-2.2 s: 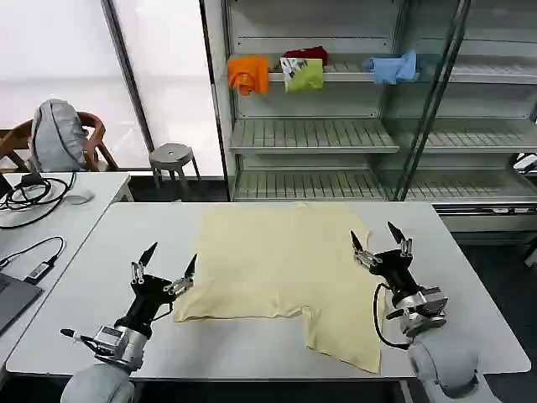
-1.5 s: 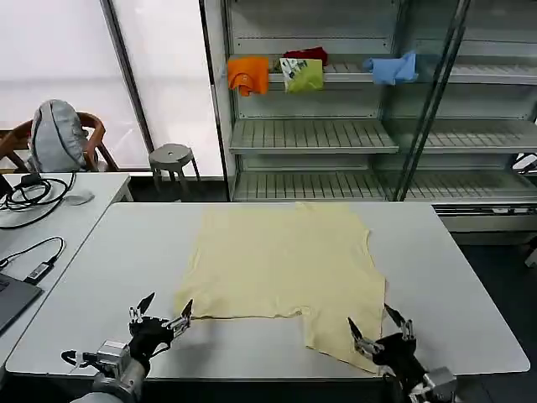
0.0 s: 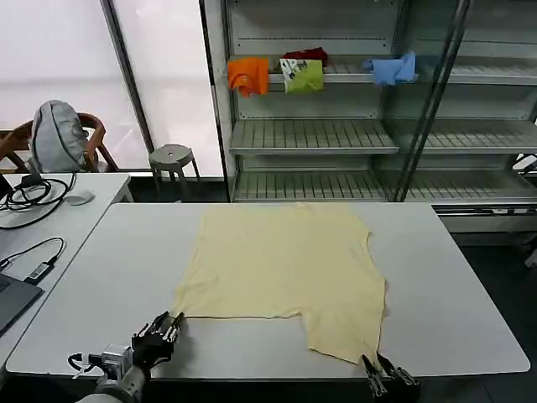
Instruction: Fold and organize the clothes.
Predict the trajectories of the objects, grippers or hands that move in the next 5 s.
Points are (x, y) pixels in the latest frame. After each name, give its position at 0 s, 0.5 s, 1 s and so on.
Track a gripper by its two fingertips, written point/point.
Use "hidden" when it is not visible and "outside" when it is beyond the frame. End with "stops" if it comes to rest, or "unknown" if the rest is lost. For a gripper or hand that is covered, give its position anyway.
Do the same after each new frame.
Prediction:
pale yellow T-shirt: (288, 274) (287, 274) (286, 268) (283, 255) (283, 251) (283, 246) stops
robot's left gripper: (175, 320)/(176, 320) (175, 317)/(175, 317) (178, 290)/(179, 290) (190, 266)/(191, 266) (193, 255)/(193, 255) (193, 250)/(193, 250) (183, 250)/(203, 250) (172, 245)/(197, 245) (172, 260)/(198, 262) (187, 271)/(187, 271) (186, 278)/(187, 278)
robot's right gripper: (366, 357)/(366, 357) (364, 345)/(364, 345) (367, 296)/(367, 296) (365, 254)/(365, 254) (356, 241)/(356, 241) (358, 240)/(358, 240) (341, 243)/(367, 238) (349, 237)/(375, 232) (356, 257)/(383, 252) (370, 277)/(370, 277) (369, 283)/(369, 283)

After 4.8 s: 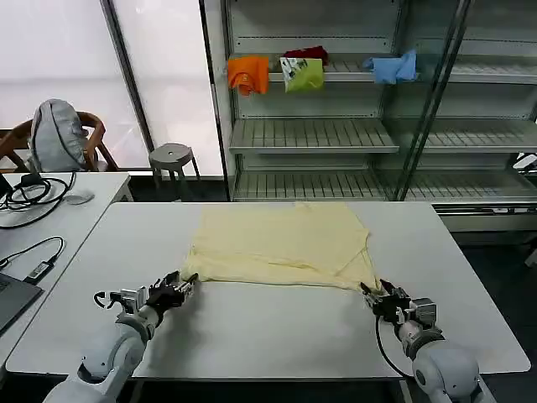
pale yellow T-shirt: (282, 245) (282, 248) (277, 266) (272, 283) (271, 293) stops
robot's left gripper: (187, 276)/(187, 276) (185, 279)/(185, 279) (177, 298)/(177, 298) (158, 329)/(160, 329) (134, 330)/(166, 337) (129, 299)/(162, 306) (148, 264)/(177, 269) (159, 244)/(185, 247) (167, 241)/(191, 244) (169, 244)/(193, 246) (182, 243)/(182, 243)
robot's right gripper: (368, 282)/(368, 282) (369, 285)/(369, 285) (369, 303)/(369, 303) (371, 329)/(371, 329) (361, 343)/(392, 330) (362, 307)/(395, 295) (342, 254)/(371, 247) (319, 222)/(345, 219) (316, 209)/(339, 208) (314, 212)/(337, 211) (325, 216)/(325, 216)

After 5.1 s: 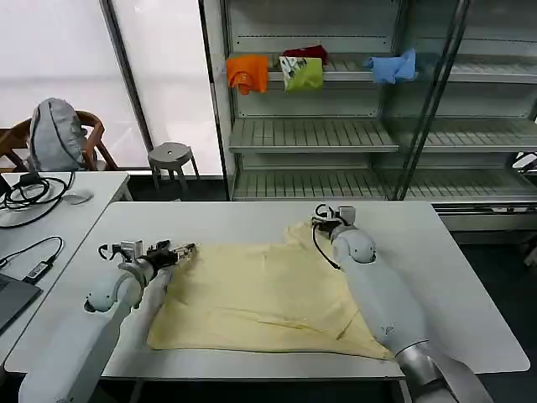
pale yellow T-shirt: (272, 295) (272, 295) (272, 295) (272, 295) (273, 298) (274, 303) (274, 308) (275, 312) stops
robot's left gripper: (182, 244)/(183, 244) (186, 248)/(187, 248) (187, 246)/(188, 246) (183, 240)/(184, 240) (183, 247)/(183, 247) (179, 255)/(180, 255) (178, 265)/(178, 265) (178, 278)/(179, 278) (179, 286)/(179, 286) (162, 287)/(189, 292) (160, 284)/(188, 287)
robot's right gripper: (324, 216)/(324, 216) (322, 217)/(322, 217) (323, 215)/(323, 215) (325, 212)/(325, 212) (334, 222)/(334, 222) (345, 237)/(345, 237) (348, 252)/(348, 252) (350, 257)/(350, 257) (353, 259)/(353, 259) (341, 268)/(368, 263) (346, 265)/(375, 258)

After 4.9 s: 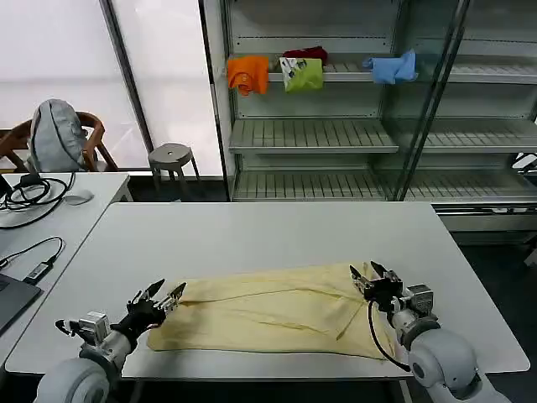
pale yellow T-shirt: (276, 313) (276, 313) (276, 313) (249, 310) (222, 308) (203, 306) (224, 305) (242, 305) stops
robot's left gripper: (160, 283)/(188, 286) (158, 294)/(188, 293) (175, 302)/(176, 302) (178, 304)/(179, 304) (140, 295)/(140, 295) (110, 266)/(110, 266) (185, 267)/(185, 268) (237, 270)/(238, 270) (239, 268)/(268, 275) (256, 255)/(285, 260) (210, 252)/(240, 254)
robot's right gripper: (345, 266)/(374, 259) (349, 264)/(379, 257) (350, 264)/(380, 257) (350, 266)/(380, 259) (350, 264)/(380, 257) (352, 263)/(383, 256) (362, 265)/(393, 258) (366, 266)/(399, 260) (366, 266)/(398, 260) (363, 266)/(395, 260) (362, 261)/(393, 255)

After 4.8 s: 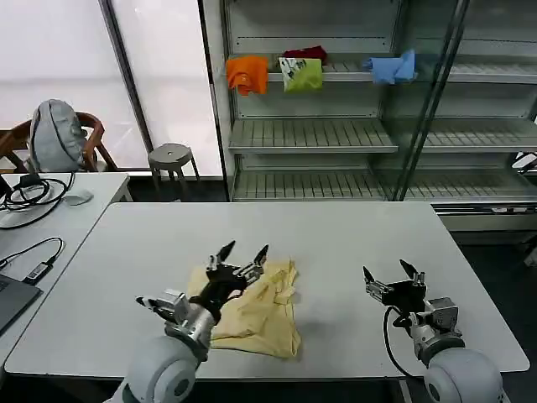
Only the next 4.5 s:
pale yellow T-shirt: (243, 309) (243, 309) (243, 309) (242, 309) (238, 308) (188, 309) (140, 305) (167, 309) (239, 315) (278, 311)
robot's left gripper: (236, 244)/(266, 248) (187, 278)/(217, 279) (177, 297)/(207, 299) (197, 305)/(198, 305) (200, 308)/(201, 308) (157, 294)/(157, 294) (79, 251)/(80, 251) (195, 280)/(196, 280) (284, 279)/(285, 279) (319, 267)/(351, 282)
robot's right gripper: (363, 263)/(394, 257) (361, 261)/(393, 254) (362, 261)/(394, 254) (360, 261)/(393, 254) (360, 264)/(392, 257) (355, 259)/(388, 251) (352, 259)/(384, 251) (358, 260)/(391, 253) (370, 245)/(404, 237) (392, 216)/(428, 208)

